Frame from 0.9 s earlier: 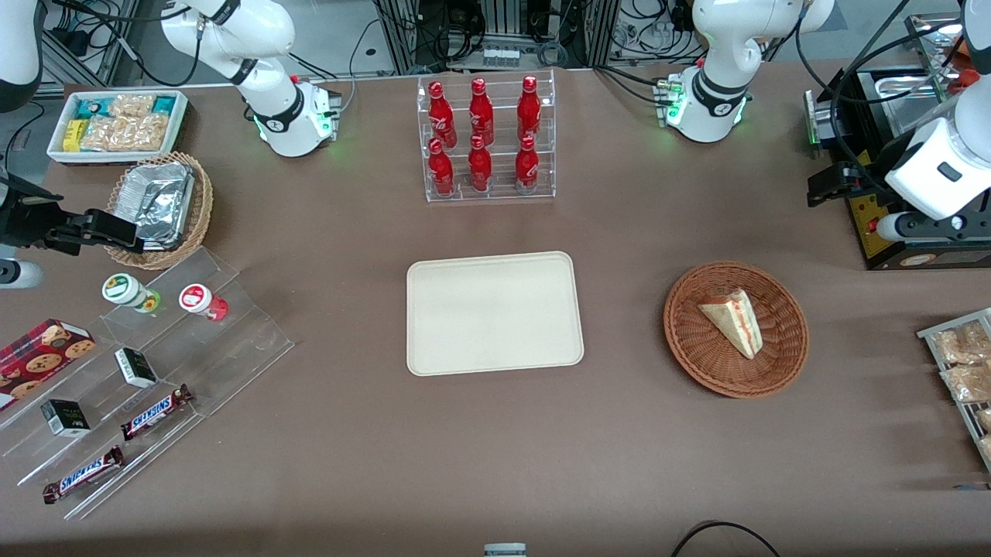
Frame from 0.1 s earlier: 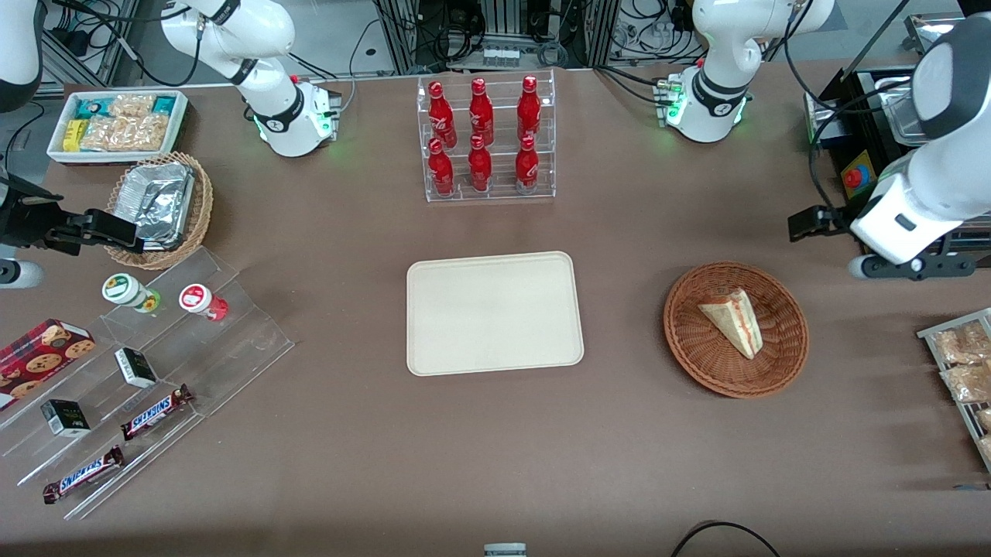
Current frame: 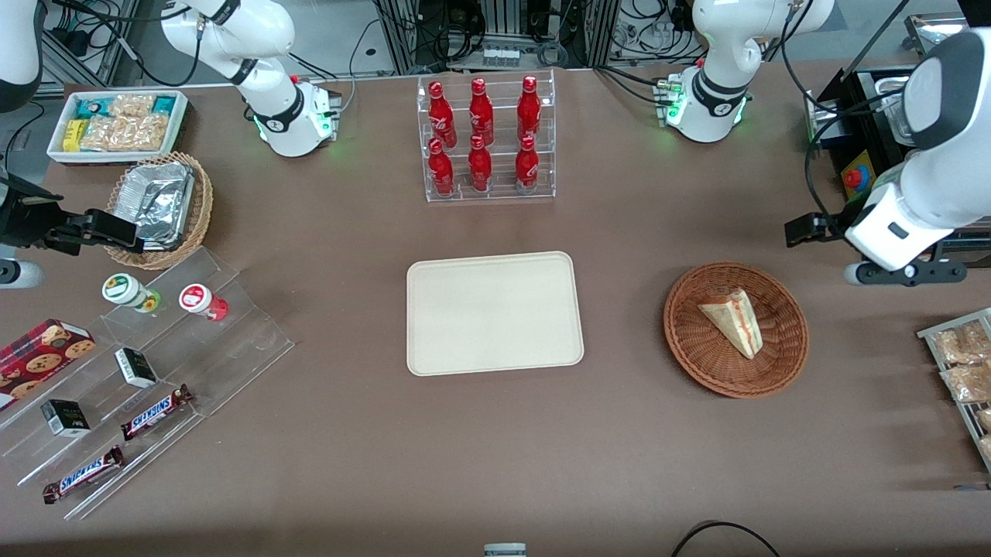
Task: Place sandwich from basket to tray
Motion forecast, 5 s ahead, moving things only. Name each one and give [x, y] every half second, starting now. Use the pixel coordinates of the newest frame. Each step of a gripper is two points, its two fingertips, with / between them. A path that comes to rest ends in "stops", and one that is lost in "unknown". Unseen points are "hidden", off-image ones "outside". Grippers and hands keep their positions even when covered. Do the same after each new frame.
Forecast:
wrapped triangular sandwich: [734, 322] [734, 322] [734, 322] [734, 322] [734, 322] [734, 322] [734, 322] [734, 322] [721, 320] [664, 311] [592, 304]
gripper: [790, 241]/[848, 239] [773, 262]/[824, 259] [758, 277]/[804, 267] [745, 296]/[782, 275] [739, 302]/[771, 276] [728, 309]/[759, 284] [723, 317]/[753, 293] [724, 314]/[740, 301] [725, 306]/[733, 299] [661, 291]/[667, 289] [588, 280]/[595, 279]

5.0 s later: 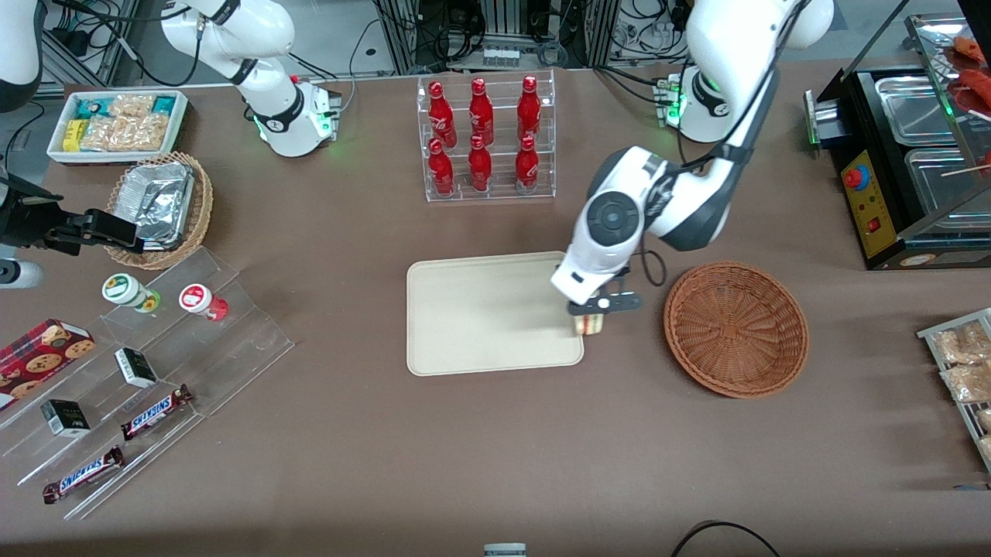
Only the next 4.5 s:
wrapped triangular sandwich: [588, 303] [531, 307] [502, 310] stops
gripper: [585, 280]/[592, 280] [528, 288]/[534, 287] [500, 292]/[507, 291] [492, 293]/[499, 292] [497, 298]/[504, 296] [486, 301]/[506, 296] [481, 284]/[526, 274] [544, 284]/[594, 282] [627, 285]/[680, 292] [681, 272]/[735, 280]

